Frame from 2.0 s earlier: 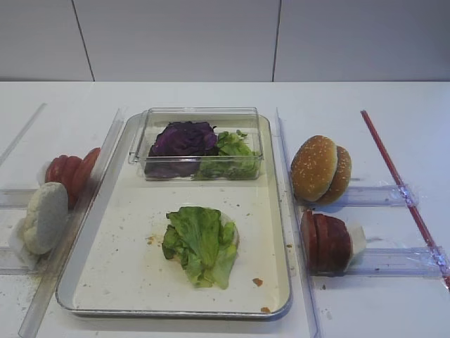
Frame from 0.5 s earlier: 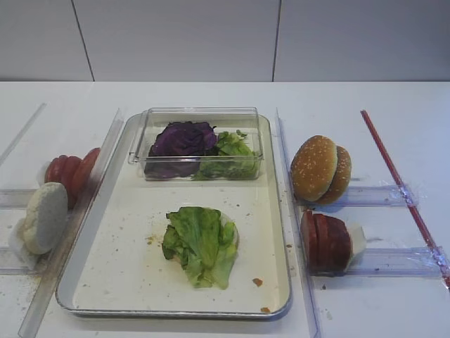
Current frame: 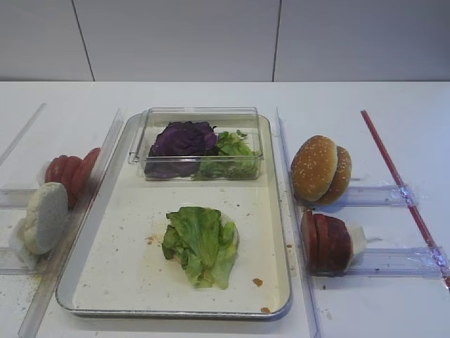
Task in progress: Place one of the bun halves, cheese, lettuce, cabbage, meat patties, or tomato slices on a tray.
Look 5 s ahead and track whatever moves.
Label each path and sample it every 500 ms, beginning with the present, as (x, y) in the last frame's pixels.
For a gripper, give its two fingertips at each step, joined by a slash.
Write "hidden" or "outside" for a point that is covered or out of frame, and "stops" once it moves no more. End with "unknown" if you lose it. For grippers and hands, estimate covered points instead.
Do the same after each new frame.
red tomato slice: (84, 174) (84, 174) (84, 174) (84, 174) (84, 174) (84, 174) (84, 174) (81, 175) (78, 175) (77, 160) (76, 145)
pale bun half: (46, 218) (46, 218) (46, 218) (46, 218) (46, 218) (46, 218) (46, 218) (47, 218) (48, 218) (53, 219) (57, 219)
robot's left gripper: outside outside outside outside/(11, 132) (34, 130)/(67, 135) (79, 142)/(110, 147) (86, 165)/(114, 170) (83, 170)/(99, 174) (88, 171)/(92, 172) (88, 169)/(92, 170) (85, 146)/(89, 147)

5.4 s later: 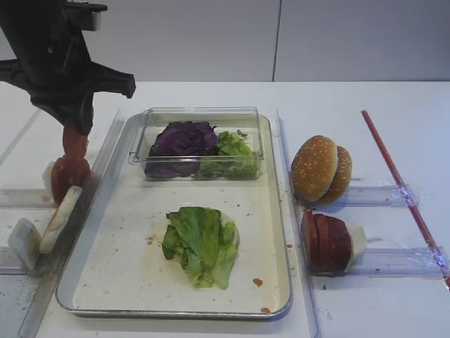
red tomato slice: (75, 134) (88, 157) (101, 180) (150, 193) (192, 209) (208, 221) (210, 224) (208, 227) (207, 228) stops
robot's left gripper: (82, 129)/(87, 130) (91, 116)/(95, 115) (111, 165)/(116, 164) (155, 189)/(159, 188) (205, 205)/(208, 204) (218, 216)/(221, 215) (219, 219)/(221, 217) (214, 225)/(216, 224) (206, 229)/(217, 224) (193, 219)/(208, 213) (174, 211)/(193, 206)

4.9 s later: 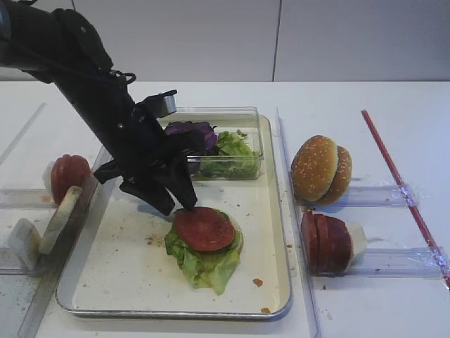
robot's left gripper: (177, 212)/(194, 207) (156, 208)/(181, 204) (139, 210)/(166, 211) (127, 199)/(154, 200) (112, 186)/(139, 189) (93, 167)/(122, 172) (51, 143)/(82, 145) outside/(19, 145) outside outside outside

